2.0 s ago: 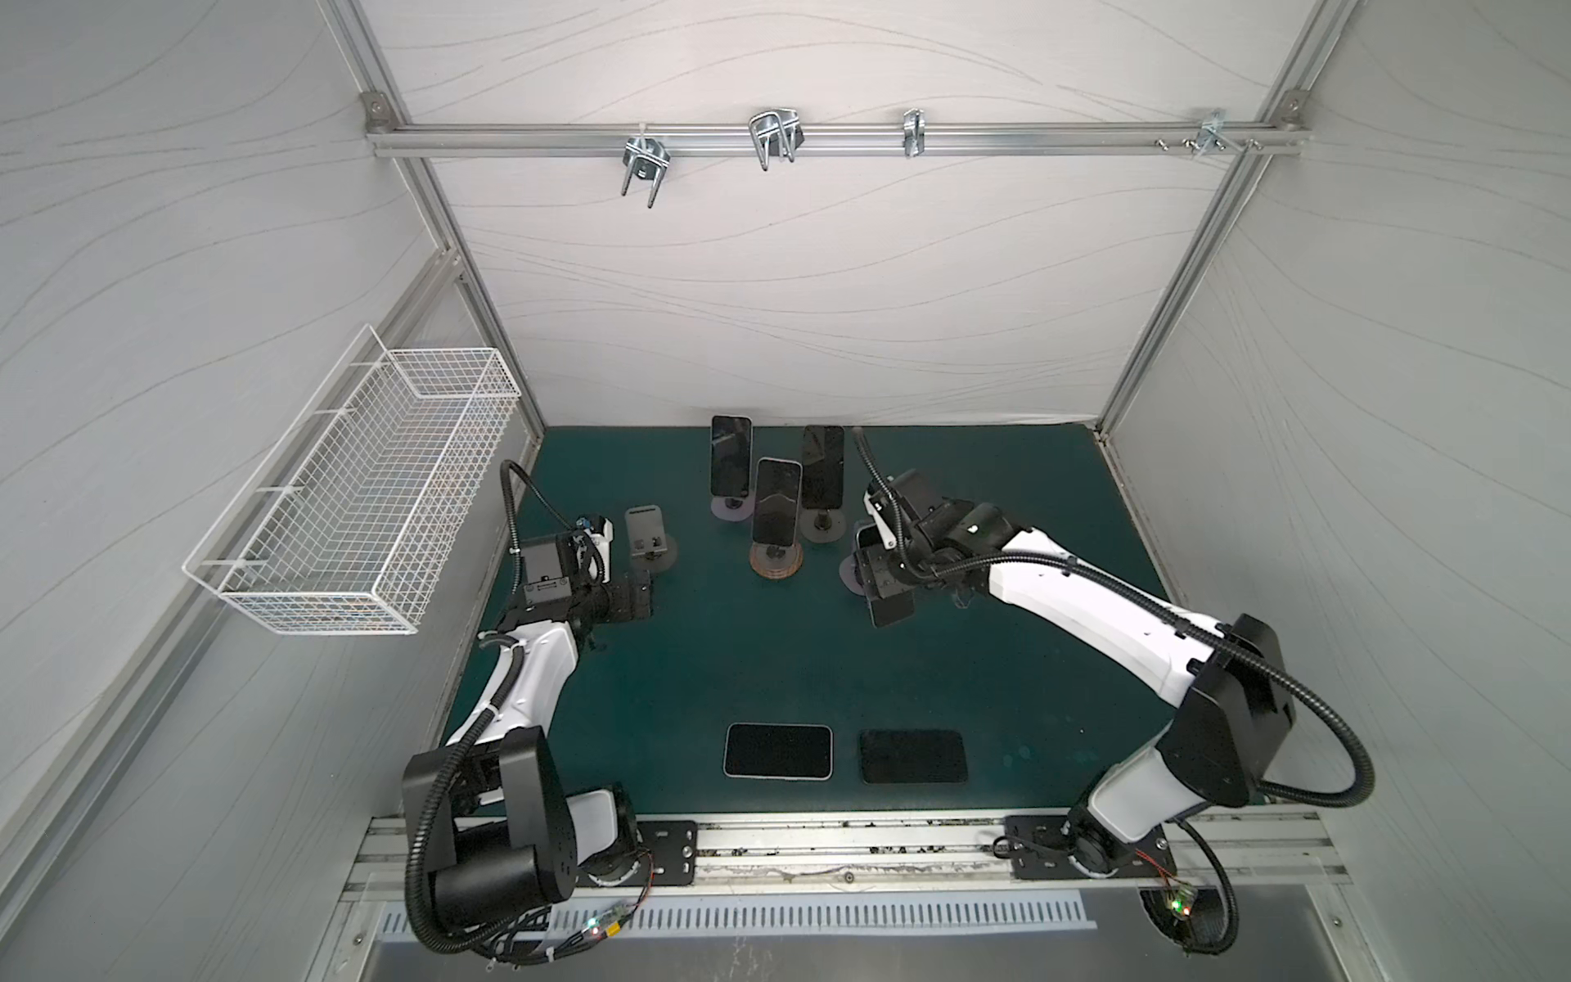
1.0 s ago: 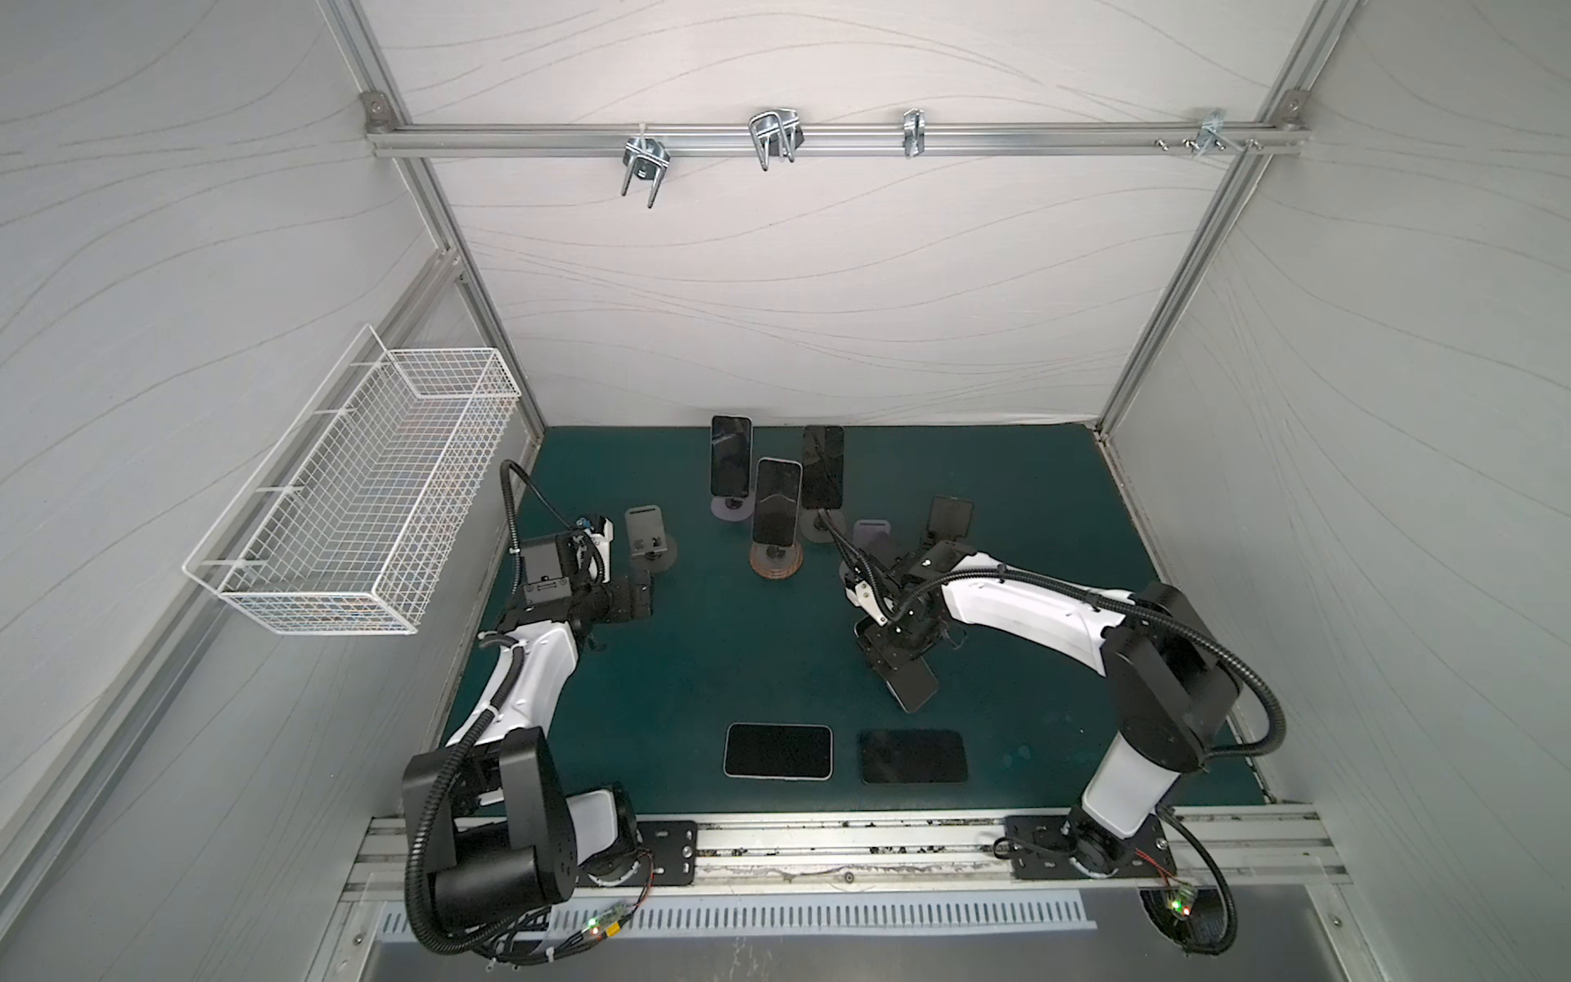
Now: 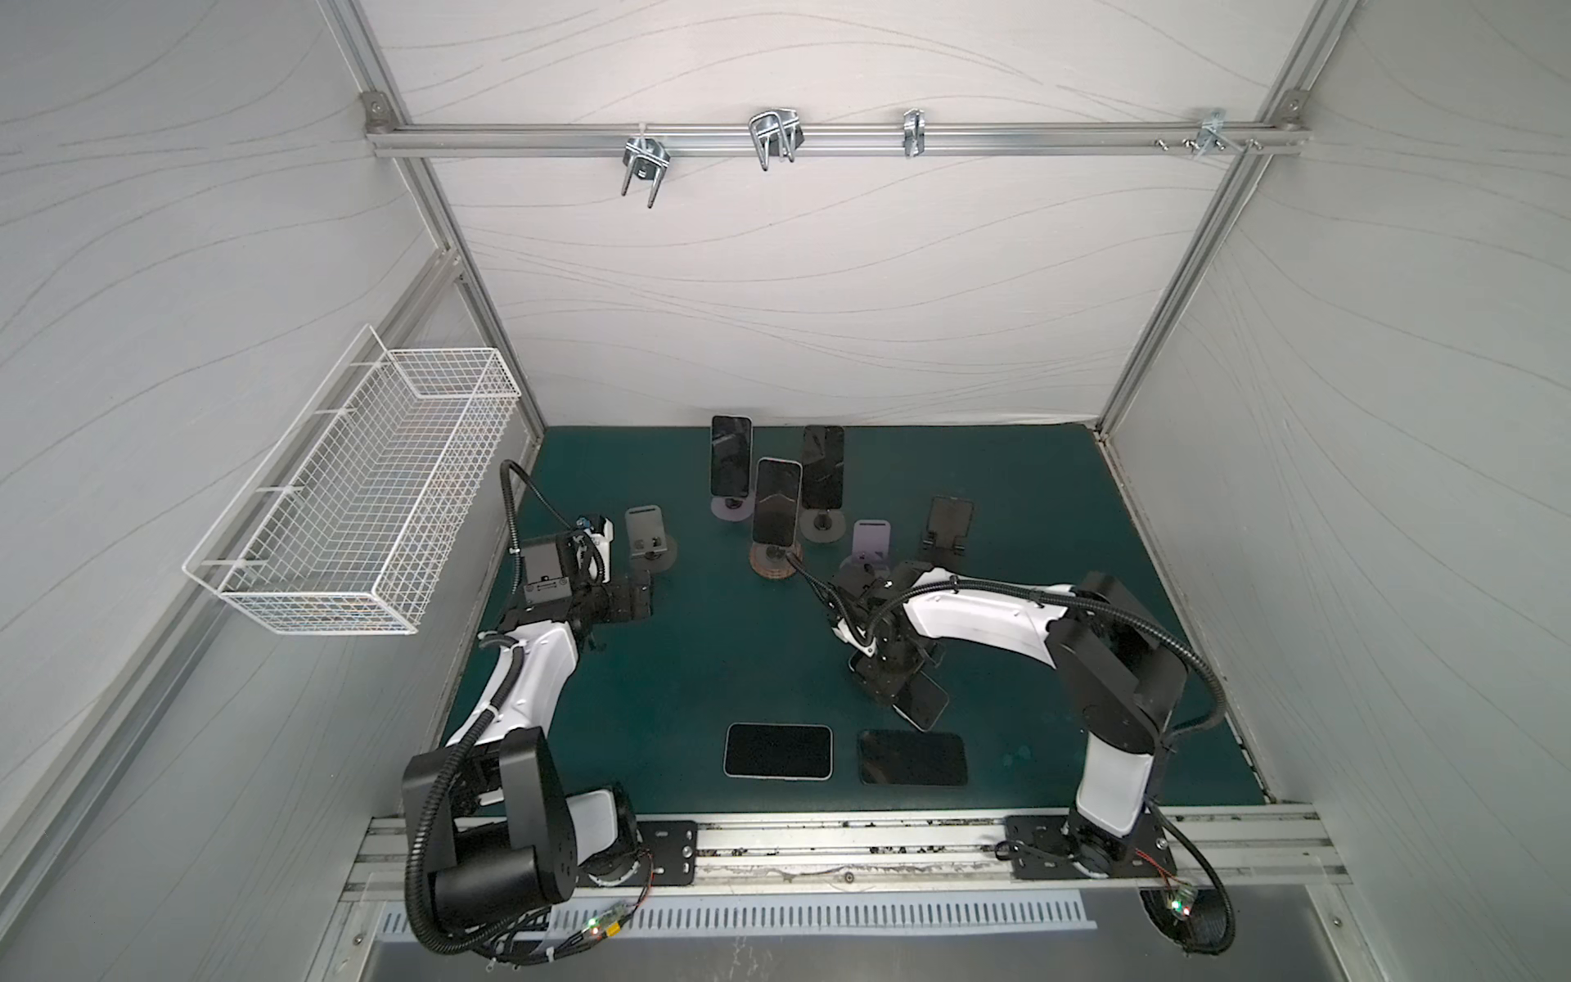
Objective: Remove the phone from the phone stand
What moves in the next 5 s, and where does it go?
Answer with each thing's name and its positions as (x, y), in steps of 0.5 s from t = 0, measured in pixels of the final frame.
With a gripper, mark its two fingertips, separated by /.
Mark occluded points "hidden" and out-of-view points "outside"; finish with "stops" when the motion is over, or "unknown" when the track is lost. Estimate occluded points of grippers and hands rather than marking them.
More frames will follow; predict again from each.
left gripper: (651, 579)/(651, 616) (651, 579)/(651, 616) (651, 579)/(651, 616) (651, 579)/(651, 616) (651, 579)/(651, 616) (651, 579)/(651, 616) (651, 579)/(651, 616) (651, 579)/(651, 616) (651, 579)/(651, 616) (665, 592)/(660, 628) (694, 548)/(705, 579)
right gripper: (879, 692)/(918, 665) (879, 692)/(918, 665) (876, 695)/(920, 663) (871, 700)/(925, 658) (871, 700)/(925, 658) (870, 692)/(923, 653) (892, 656)/(933, 630) (967, 611)/(967, 574) (979, 636)/(972, 599) (972, 626)/(967, 589) (973, 623)/(969, 585)

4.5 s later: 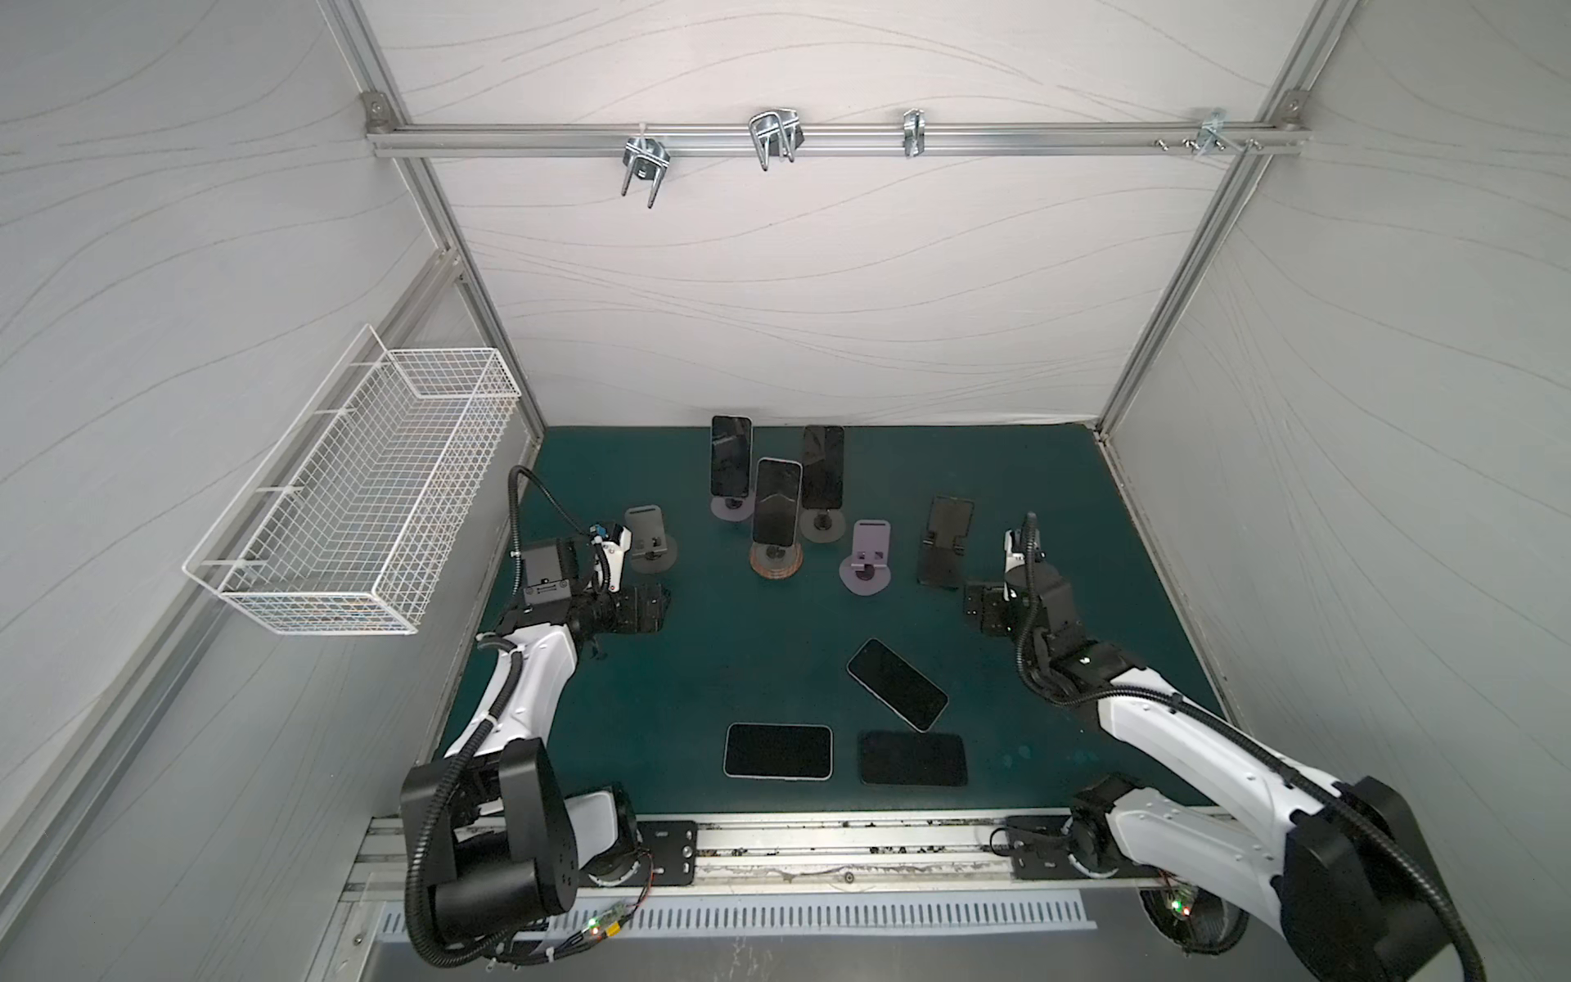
left gripper: (665, 592)/(660, 628) (694, 548)/(705, 579) (723, 504)/(750, 529) (747, 470)/(788, 489) (751, 474)/(798, 489) (755, 478)/(808, 489) (754, 489)/(808, 498) (752, 497)/(803, 506) (752, 501)/(799, 511) (753, 501)/(796, 512) (750, 520)/(792, 536)
right gripper: (972, 626)/(967, 589) (973, 623)/(969, 585) (974, 619)/(971, 580) (976, 616)/(974, 576) (983, 613)/(986, 573) (990, 609)/(997, 570) stops

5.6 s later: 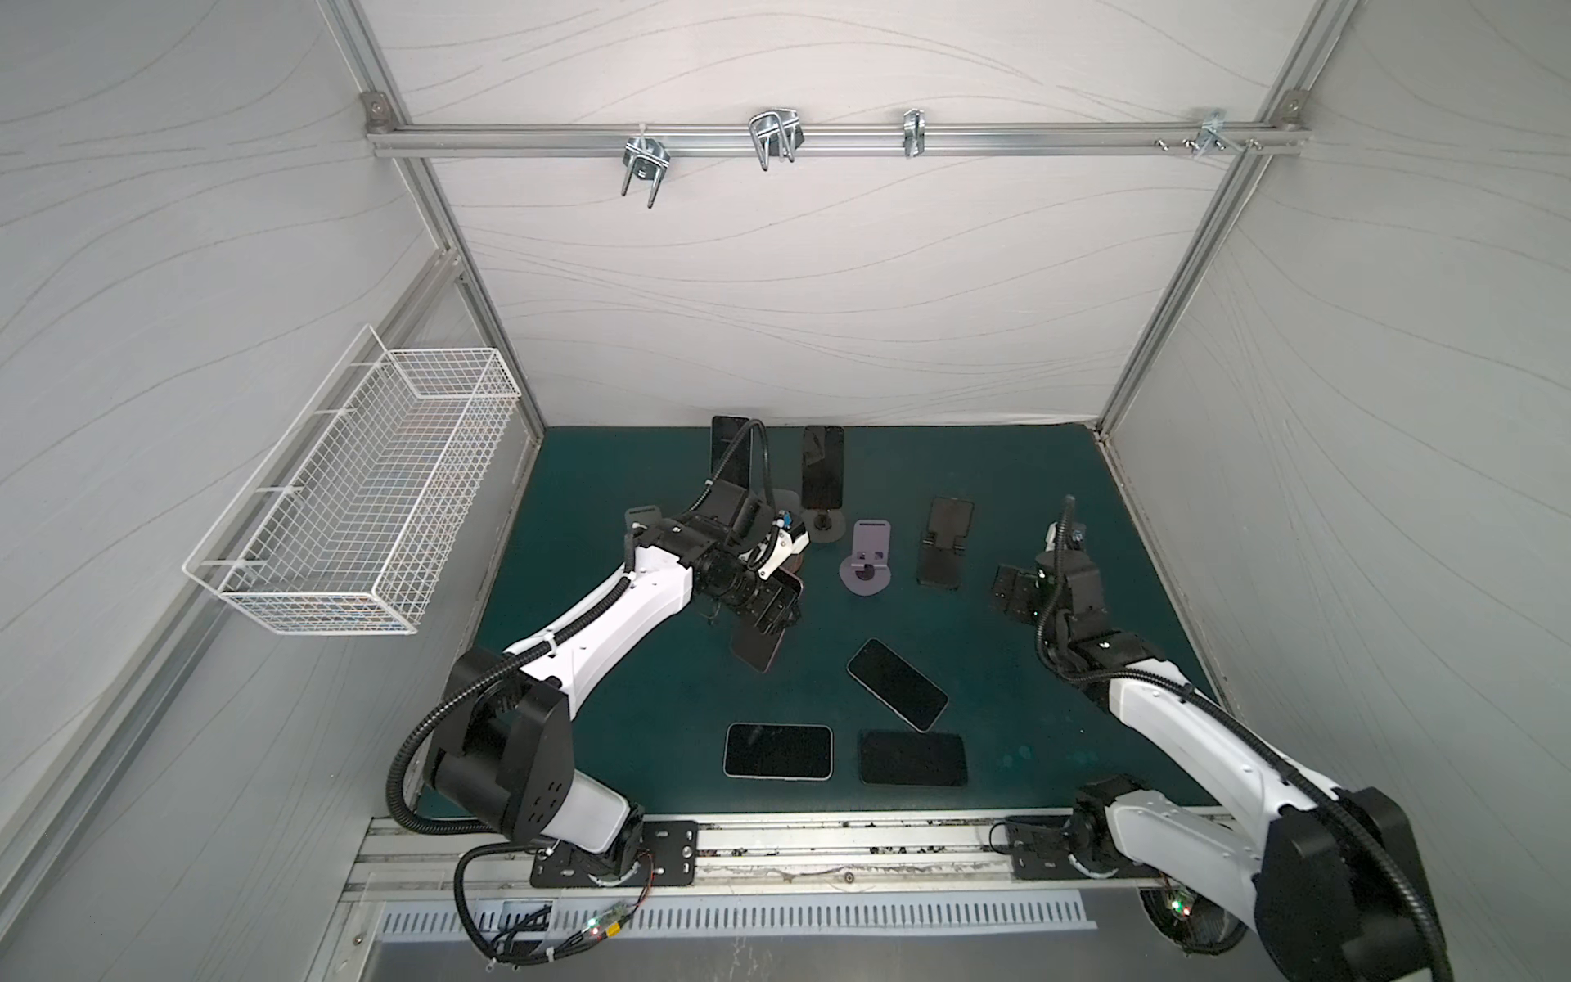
black phone with silver edge: (766, 624) (772, 649) (778, 672) (778, 687) stops
left gripper: (746, 609)/(788, 628) (757, 633)/(793, 657) (767, 654)/(794, 684) (773, 668)/(790, 707) (773, 670)/(784, 711) (776, 668)/(785, 709) (778, 668)/(788, 709) (779, 668)/(791, 710) (786, 668)/(796, 715) (793, 666)/(807, 714) (779, 632)/(785, 667)

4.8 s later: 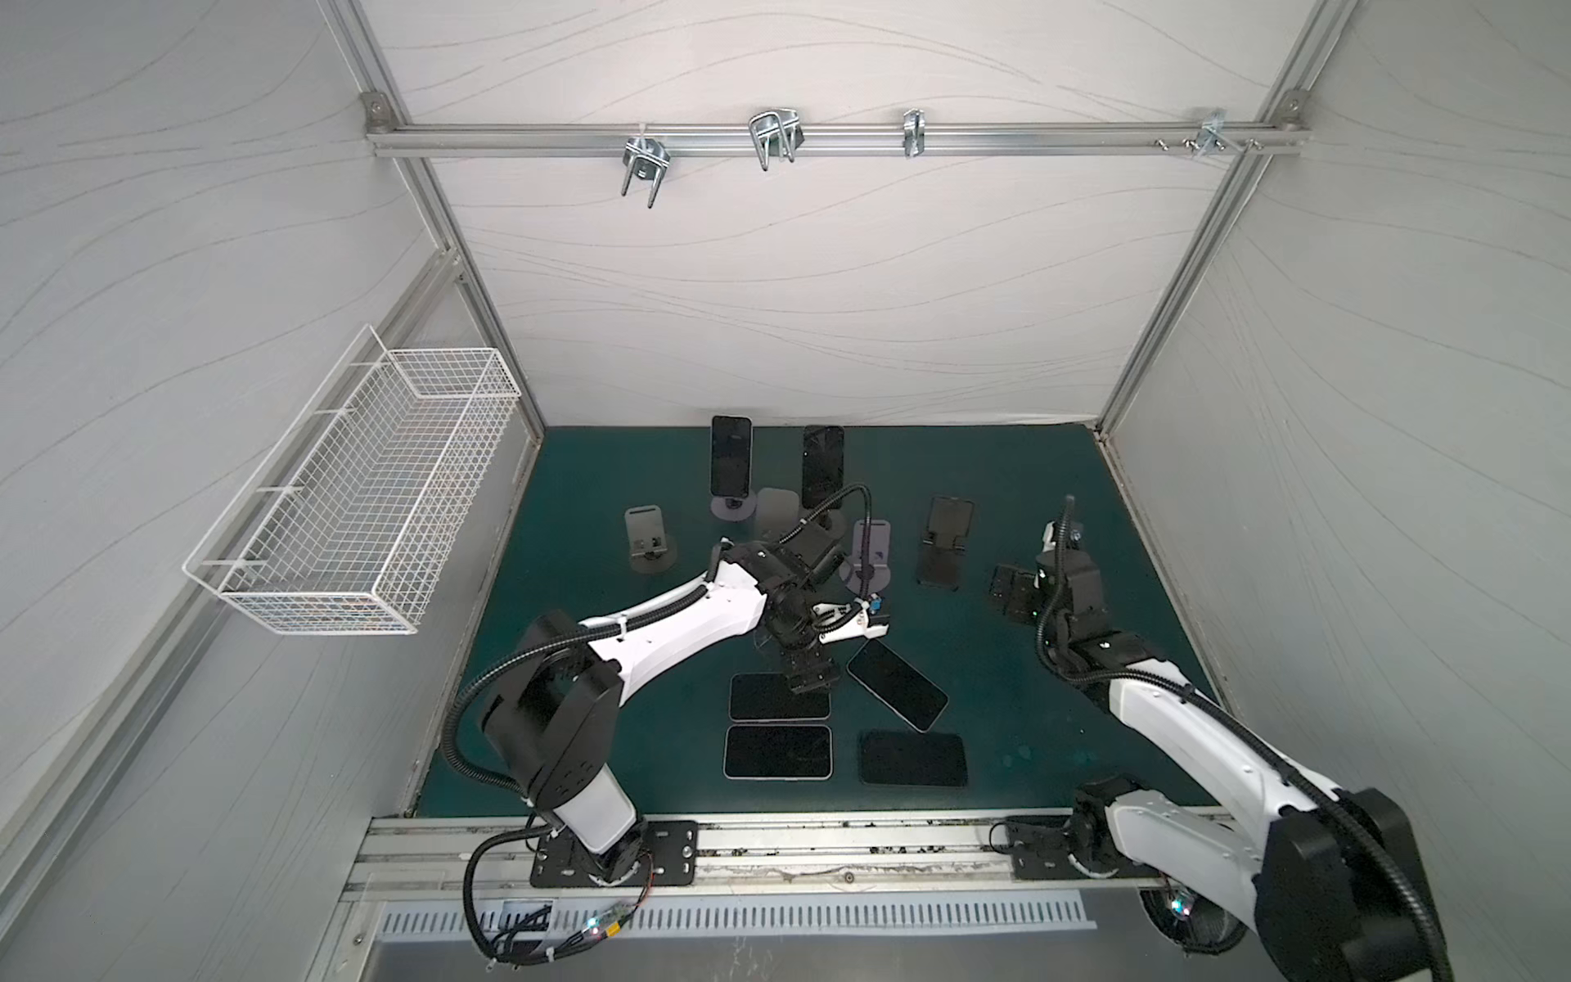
left gripper: (798, 653)/(817, 690) (758, 608)/(747, 641) (724, 554)/(705, 589) (720, 490)/(715, 523) (719, 450)/(741, 470) (711, 445)/(753, 454) (709, 452)/(755, 459) stops

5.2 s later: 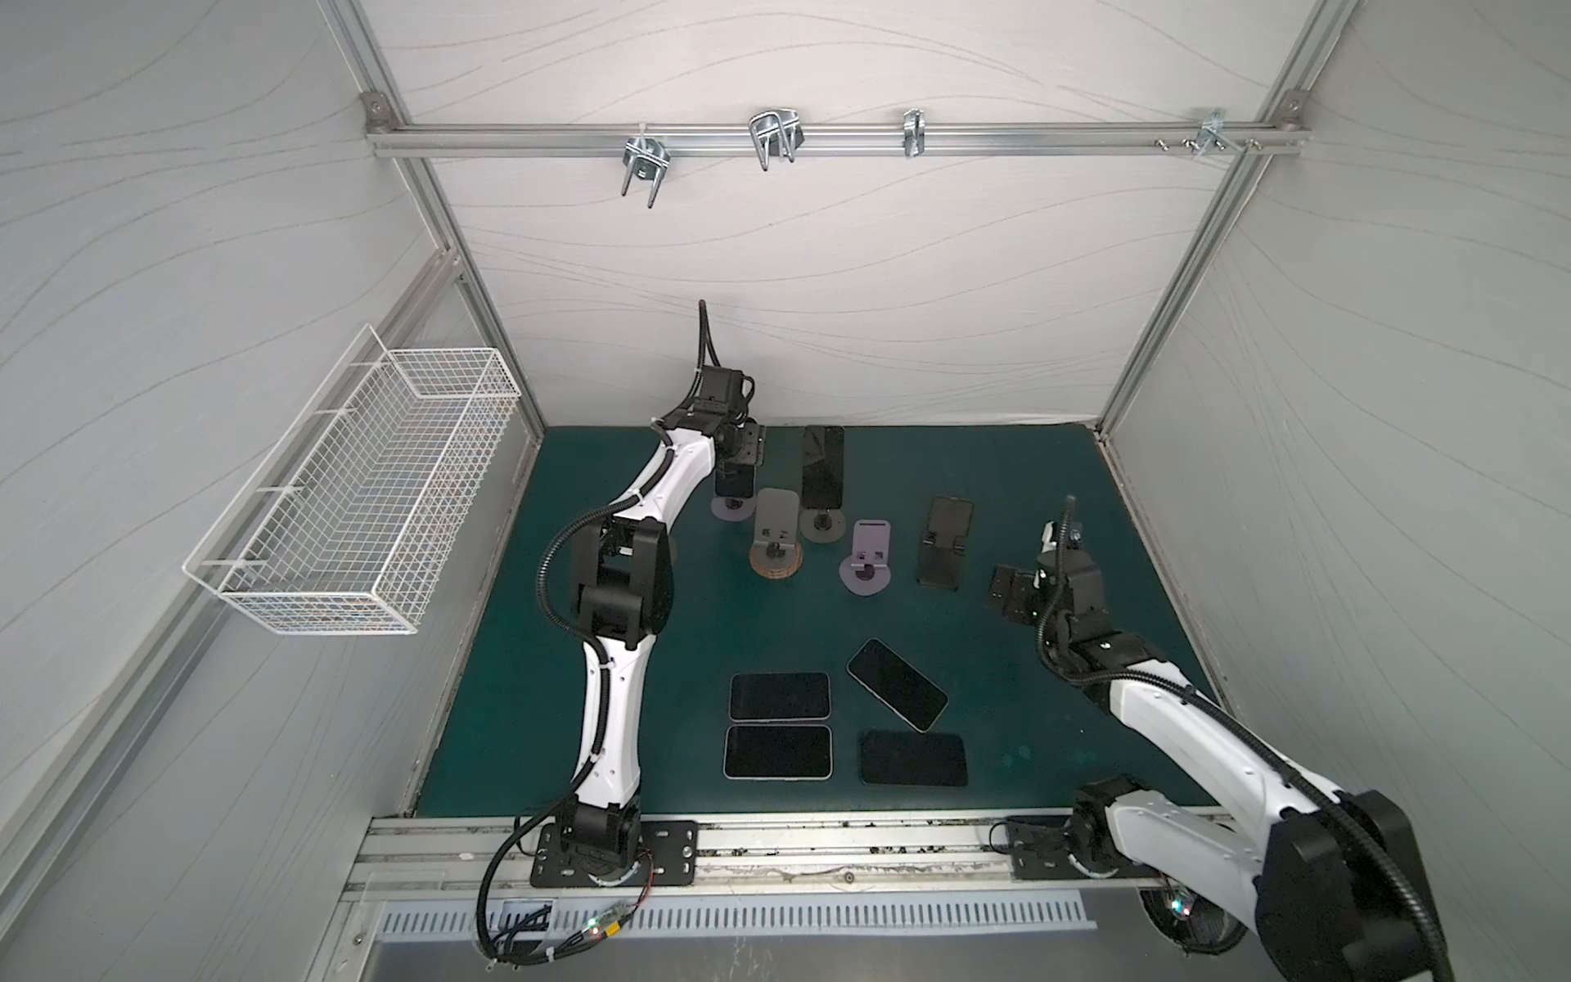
black phone: (736, 457) (731, 454) (730, 451) (735, 480) (758, 551) (778, 611) (776, 624) (776, 631) (777, 635) stops
left gripper: (714, 457)/(758, 462) (712, 454)/(754, 462) (708, 451)/(750, 460) (714, 474)/(756, 487) (738, 538)/(777, 557) (758, 597)/(795, 621) (763, 606)/(790, 636) (768, 614)/(788, 648) (771, 617)/(787, 653) stops

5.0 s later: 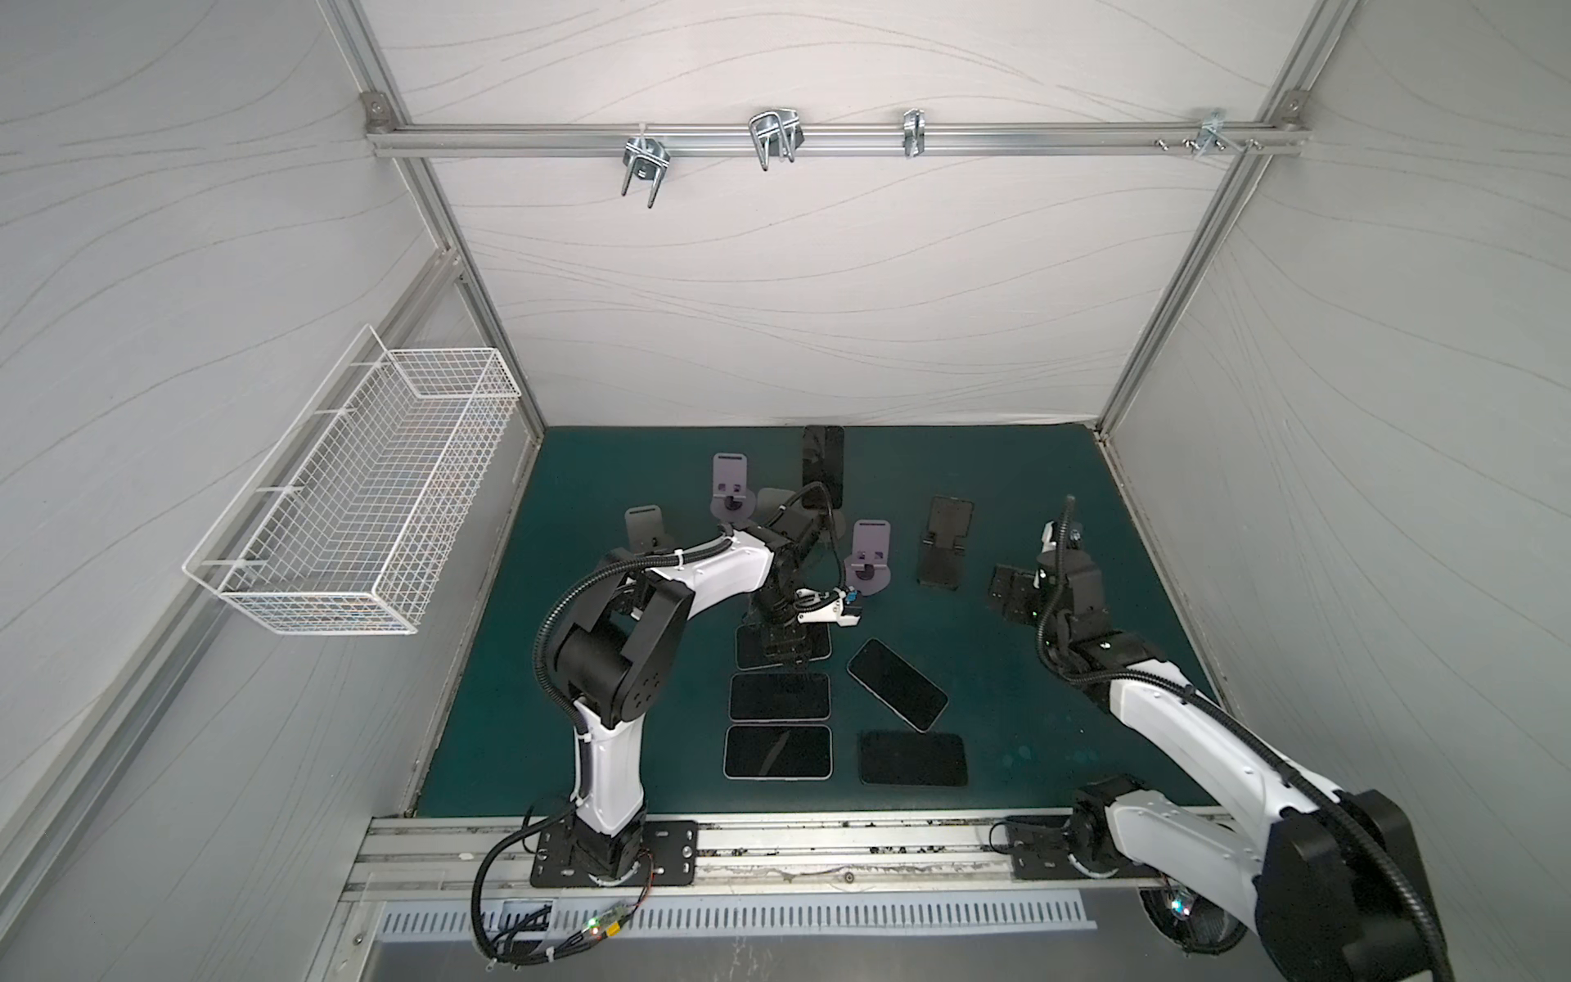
left gripper: (778, 624)/(788, 663) (779, 624)/(789, 665) (781, 623)/(790, 668) (781, 622)/(790, 668) (776, 615)/(788, 659) (764, 606)/(780, 642) (734, 597)/(707, 628) (675, 584)/(664, 624) (643, 570)/(642, 608) stops
right gripper: (992, 609)/(999, 570) (992, 609)/(999, 570) (992, 609)/(999, 570) (992, 609)/(999, 570) (992, 609)/(999, 570) (992, 609)/(999, 570) (950, 592)/(955, 552) (874, 549)/(889, 509) (818, 509)/(845, 477) (799, 492)/(842, 474) (793, 489)/(844, 476)

